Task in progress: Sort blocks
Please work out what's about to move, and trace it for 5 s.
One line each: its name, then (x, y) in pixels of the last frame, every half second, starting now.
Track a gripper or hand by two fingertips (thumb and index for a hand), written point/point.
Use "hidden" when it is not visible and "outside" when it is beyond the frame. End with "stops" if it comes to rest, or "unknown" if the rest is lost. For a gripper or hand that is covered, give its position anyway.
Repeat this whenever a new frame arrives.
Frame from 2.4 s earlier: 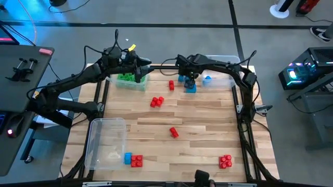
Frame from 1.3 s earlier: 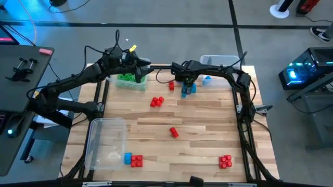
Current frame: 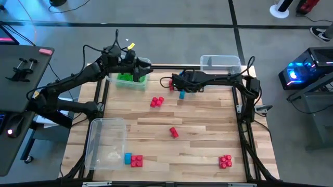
long blue block: (183, 91) (183, 91) (183, 91) (185, 92) hidden hidden (220, 76) stops
robot's left gripper: (151, 65)/(153, 70) (148, 58)/(150, 62) (147, 58)/(150, 62) (147, 58)/(150, 62) (147, 58)/(150, 62) (147, 59)/(149, 63) (147, 59)/(149, 63) (146, 61)/(149, 66) stops
robot's right gripper: (182, 88)/(189, 89) (181, 89)/(188, 90) (183, 93)/(187, 93) (186, 94)/(186, 94) (201, 74)/(201, 74) (217, 71)/(218, 71) (214, 67)/(218, 67) (191, 83)/(195, 82) (190, 107)/(194, 105) (192, 99)/(197, 99) (192, 90)/(199, 91)

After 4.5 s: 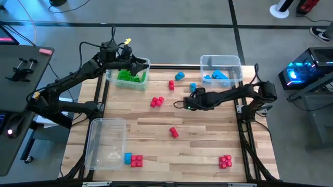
robot's right gripper: (192, 99)/(197, 99) (192, 90)/(199, 91) (192, 90)/(198, 90) (192, 95)/(193, 95) (187, 97)/(188, 97) (191, 87)/(197, 87) (196, 86)/(201, 89) (195, 86)/(200, 90) (192, 85)/(198, 88) (191, 85)/(191, 84) (190, 78)/(190, 78)

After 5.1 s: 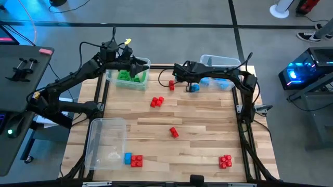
robot's right gripper: (191, 77)/(191, 77) (192, 80)/(192, 80) (193, 85)/(193, 85) (188, 97)/(188, 97) (184, 108)/(184, 108) (178, 102)/(181, 102) (188, 94)/(196, 98) (192, 95)/(199, 98) (193, 95)/(199, 98) (195, 96)/(196, 96) (193, 88)/(193, 88)

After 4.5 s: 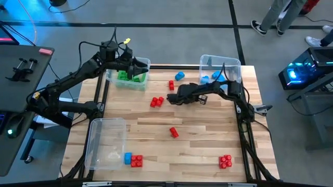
small blue block: (180, 76) (180, 76) (180, 76) (180, 76) (180, 76) (180, 76) (180, 76) (180, 76) (182, 77) (182, 78) (181, 83)
human hand: outside outside outside outside outside outside outside (198, 185)/(196, 177) (199, 182)/(197, 168) (202, 181)/(199, 168) (197, 184)/(194, 175)
robot's left gripper: (147, 66)/(148, 70) (147, 63)/(147, 67) (149, 65)/(148, 67) (150, 64)/(150, 67) (152, 63)/(153, 66) (153, 64)/(154, 67) stops
robot's right gripper: (195, 96)/(196, 96) (193, 88)/(193, 88) (214, 63)/(214, 63) (214, 64)/(220, 62) (191, 49)/(197, 49) (180, 67)/(180, 67) (183, 70)/(183, 70) (178, 68)/(178, 68) (179, 68)/(179, 68) (184, 68)/(184, 68) (180, 72)/(180, 72)

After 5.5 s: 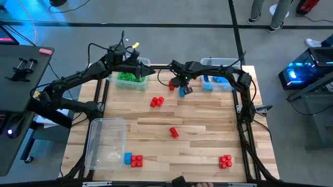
small blue block: (182, 92) (185, 110) (191, 120) (191, 122) hidden hidden (192, 120) (192, 120) hidden hidden hidden
robot's right gripper: (180, 85)/(180, 85) (182, 103)/(182, 103) (188, 111)/(188, 111) (195, 112)/(195, 112) (195, 129)/(195, 129) (190, 121)/(195, 122) (191, 120)/(198, 119) (192, 122)/(194, 122) (203, 101)/(203, 101) (224, 69)/(225, 69) (222, 68)/(228, 69)

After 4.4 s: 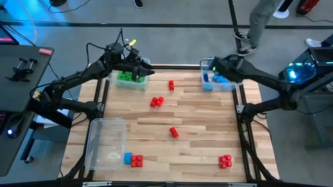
robot's left gripper: (155, 68)/(155, 72) (157, 72)/(156, 75) (161, 83)/(161, 86) (156, 105)/(151, 109) (155, 120)/(150, 125) (166, 116)/(164, 123) stops
robot's right gripper: (224, 70)/(224, 70) (223, 69)/(227, 69) (205, 65)/(211, 64) (190, 122)/(195, 119) (187, 150)/(192, 146) (227, 158)/(233, 153) (233, 161)/(234, 160) (233, 157)/(233, 157) (214, 146)/(214, 146) (205, 145)/(205, 145) (209, 145)/(212, 145)

